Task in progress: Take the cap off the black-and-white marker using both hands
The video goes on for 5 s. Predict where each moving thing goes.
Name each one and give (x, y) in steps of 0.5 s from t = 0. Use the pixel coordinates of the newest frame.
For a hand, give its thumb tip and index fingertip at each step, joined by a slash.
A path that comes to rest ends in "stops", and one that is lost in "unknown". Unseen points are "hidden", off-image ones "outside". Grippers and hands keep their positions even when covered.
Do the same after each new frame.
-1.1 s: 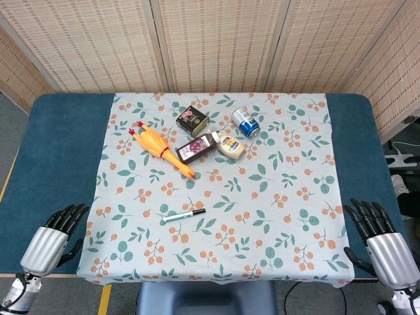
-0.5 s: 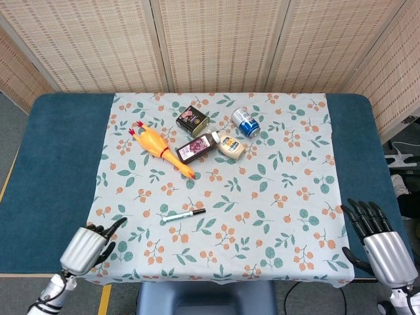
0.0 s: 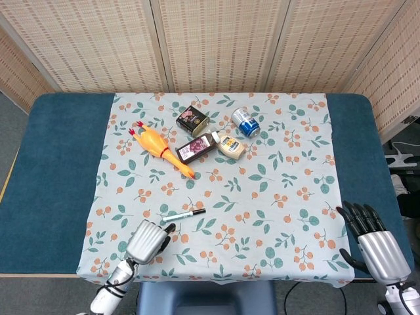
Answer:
white marker body: (180, 216) (180, 216) (180, 217) (177, 219) (178, 220) (183, 222) (188, 223) (198, 226) (202, 226) (202, 224) (200, 222)
black marker cap: (199, 211) (199, 211) (199, 212) (196, 221) (197, 225) (201, 229) (208, 227) (218, 230) (222, 229) (222, 228) (220, 226)
left robot hand: (169, 238)/(174, 225) (178, 226)/(184, 211) (178, 222)/(183, 210) (176, 221)/(180, 209) (177, 222)/(181, 211) (181, 223)/(185, 212) (185, 225)/(188, 211) (194, 228)/(196, 213) (198, 227)/(200, 212) (198, 226)/(200, 211) (196, 224)/(198, 209)
right robot hand: (341, 250)/(337, 208) (344, 247)/(341, 205) (343, 248)/(340, 206) (341, 249)/(338, 207) (329, 249)/(324, 212) (296, 244)/(290, 217) (258, 235)/(255, 217) (241, 232)/(238, 215) (227, 234)/(224, 221) (221, 232)/(219, 222) (218, 229)/(216, 224)

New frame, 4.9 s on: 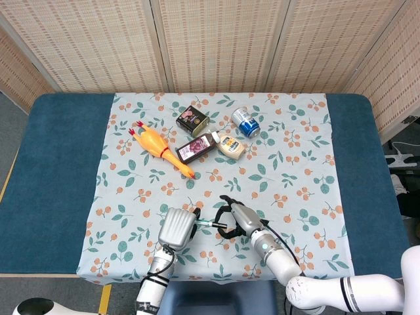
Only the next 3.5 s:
white marker body: (200, 222) (199, 222) (199, 221) (193, 216) stops
black marker cap: (220, 226) (219, 226) (219, 224) (231, 220) (247, 217) (250, 219) stops
left robot hand: (196, 224)/(198, 209) (196, 224)/(198, 209) (196, 224)/(198, 209) (189, 218)/(191, 203) (185, 220)/(188, 205) (185, 223)/(190, 206) (185, 228)/(193, 204) (136, 236)/(141, 205)
right robot hand: (219, 229)/(216, 224) (217, 230)/(214, 224) (217, 228)/(215, 223) (229, 224)/(227, 219) (245, 220)/(242, 216) (252, 221)/(247, 205) (259, 219)/(252, 193) (327, 229)/(325, 196)

